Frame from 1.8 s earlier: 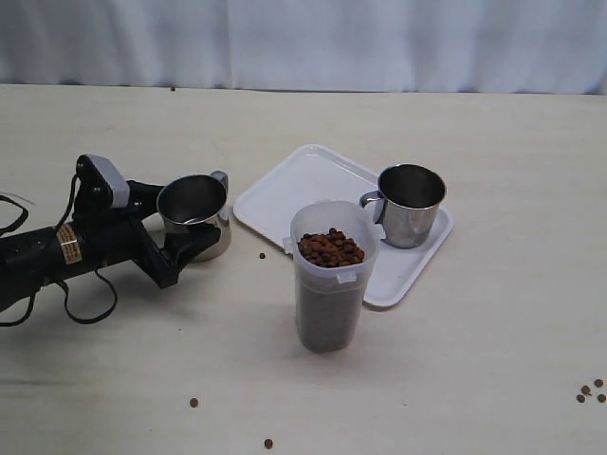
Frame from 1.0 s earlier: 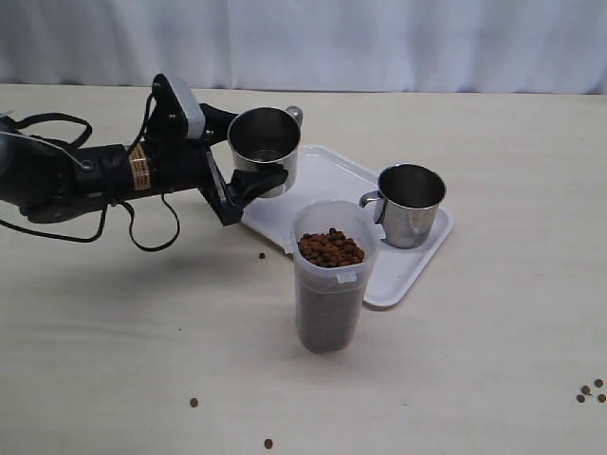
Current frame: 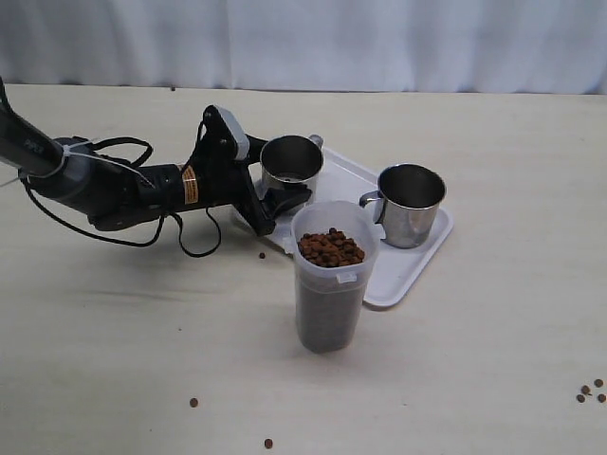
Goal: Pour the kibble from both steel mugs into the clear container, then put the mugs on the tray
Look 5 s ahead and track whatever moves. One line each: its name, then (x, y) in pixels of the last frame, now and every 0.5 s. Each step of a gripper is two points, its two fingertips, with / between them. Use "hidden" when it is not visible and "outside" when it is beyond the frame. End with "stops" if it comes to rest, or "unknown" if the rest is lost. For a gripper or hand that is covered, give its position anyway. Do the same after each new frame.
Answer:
robot's left gripper: (291, 161)/(310, 193) (290, 170)/(311, 208) (289, 175)/(306, 216) (254, 167)/(265, 204) (201, 135)/(206, 140) (69, 104)/(69, 104) outside outside outside outside outside

